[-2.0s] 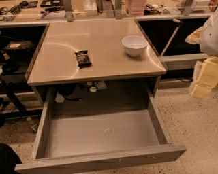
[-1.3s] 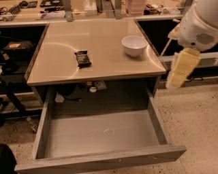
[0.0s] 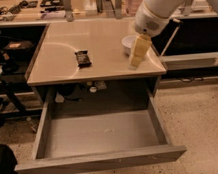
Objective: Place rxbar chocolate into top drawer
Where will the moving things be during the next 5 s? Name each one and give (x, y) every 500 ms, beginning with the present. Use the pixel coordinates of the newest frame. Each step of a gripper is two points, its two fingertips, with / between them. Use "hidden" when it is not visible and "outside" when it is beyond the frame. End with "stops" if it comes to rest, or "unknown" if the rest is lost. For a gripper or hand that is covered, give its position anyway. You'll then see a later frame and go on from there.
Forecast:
robot gripper: (132, 68)/(130, 59) (119, 59)/(118, 50) (112, 55)/(111, 46) (107, 56)/(106, 47) (100, 56)/(99, 47) (94, 56)/(93, 46) (90, 56)/(89, 47) (85, 63)/(84, 52) (83, 69)/(83, 58) stops

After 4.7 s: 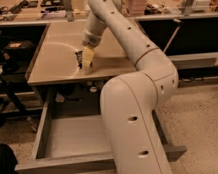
black rxbar chocolate bar: (83, 59) (83, 59) (83, 59) (83, 59) (83, 59) (85, 56) (88, 51) (88, 59) (88, 63) (89, 72) (91, 88)
robot gripper: (85, 70)/(85, 58) (84, 68)/(84, 58) (82, 67)/(83, 59) (81, 66)/(82, 59) (81, 66)/(82, 60) (83, 63)/(84, 57) (84, 58)/(84, 53) (84, 66)/(85, 60) (84, 71)/(85, 65) (83, 81)/(85, 74) (84, 98)/(86, 91)

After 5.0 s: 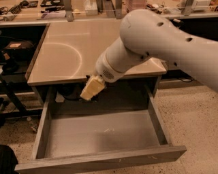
black rxbar chocolate bar: (91, 88) (91, 90) (92, 98) (92, 109) (93, 120) (92, 123) (92, 126) (91, 128) (91, 128) (91, 127) (90, 125)
robot gripper: (84, 98)/(86, 91) (84, 99)/(86, 92) (85, 106)/(87, 100) (86, 115)/(88, 110) (87, 125)/(89, 120) (87, 128)/(88, 124) (86, 132)/(87, 127) (85, 134)/(87, 129) (85, 134)/(87, 129) (85, 135)/(87, 128) (84, 137)/(86, 126)

